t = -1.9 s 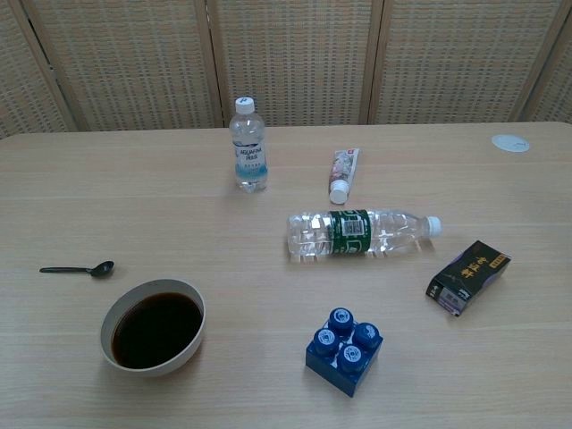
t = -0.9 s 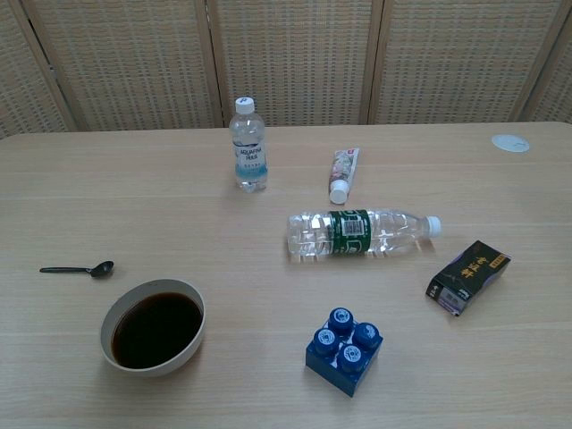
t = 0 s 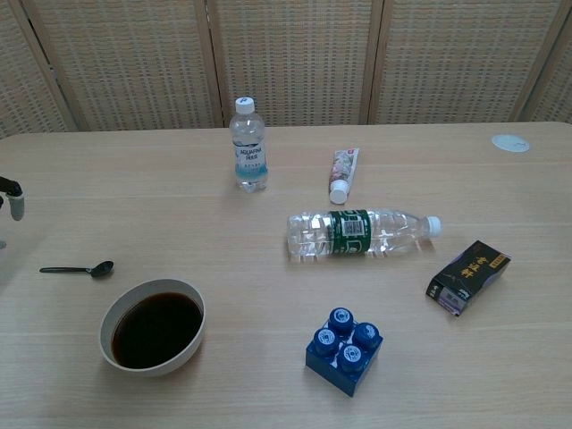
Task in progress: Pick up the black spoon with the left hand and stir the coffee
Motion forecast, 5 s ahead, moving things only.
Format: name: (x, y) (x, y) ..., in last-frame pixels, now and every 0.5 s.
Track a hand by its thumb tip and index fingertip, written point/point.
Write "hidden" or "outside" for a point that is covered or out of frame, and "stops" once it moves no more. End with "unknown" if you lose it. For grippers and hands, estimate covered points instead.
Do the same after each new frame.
black spoon: (79, 269) (79, 269) (79, 269) (79, 270) (81, 265) (77, 268) (75, 272) (72, 259) (71, 225) (87, 221) (118, 255)
left robot hand: (4, 244)/(18, 217) (33, 265)/(43, 243) (44, 268)/(53, 251) (53, 272)/(62, 258) (55, 272)/(62, 261) (55, 272)/(59, 263) (53, 276)/(56, 267) (50, 264)/(50, 255) (49, 225)/(45, 217) (65, 205)/(63, 198) (102, 221)/(100, 215)

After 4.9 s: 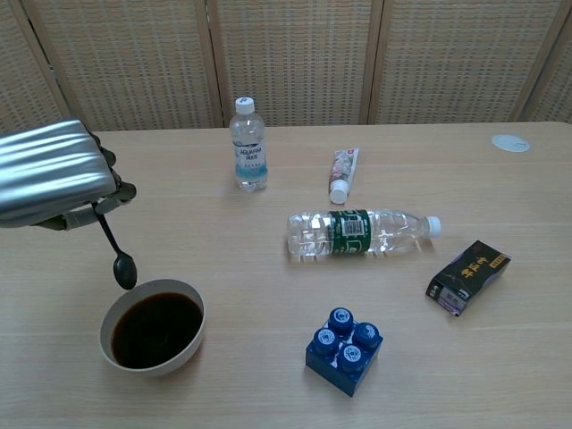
black spoon: (115, 248) (129, 282) (142, 305) (171, 297) (156, 293) (169, 295) (177, 297) (161, 302) (159, 321) (179, 312) (169, 303)
left robot hand: (98, 215)/(95, 209) (116, 243)/(120, 237) (136, 272)/(140, 265) (163, 264)/(167, 257) (144, 258)/(148, 252) (160, 262)/(164, 256) (169, 264)/(173, 258) (151, 268)/(156, 261) (150, 287)/(154, 281) (172, 277)/(176, 271) (159, 268)/(164, 262)

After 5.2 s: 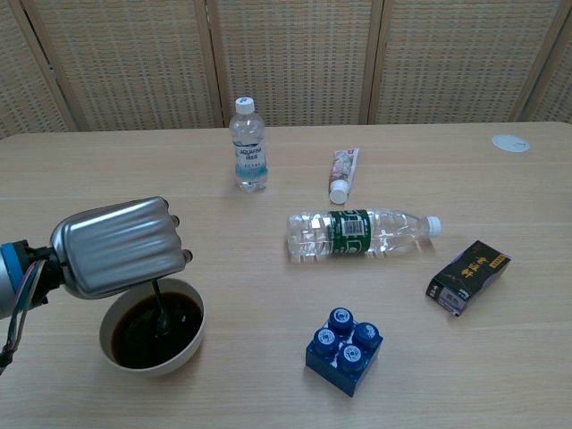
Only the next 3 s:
black spoon: (160, 300) (151, 311) (155, 300) (156, 283) (156, 289) (156, 297) (156, 302)
left robot hand: (148, 266)/(153, 260) (140, 279)/(147, 272) (139, 274)/(151, 265) (109, 261)/(159, 236) (63, 257)/(147, 178) (3, 251)/(69, 126) outside

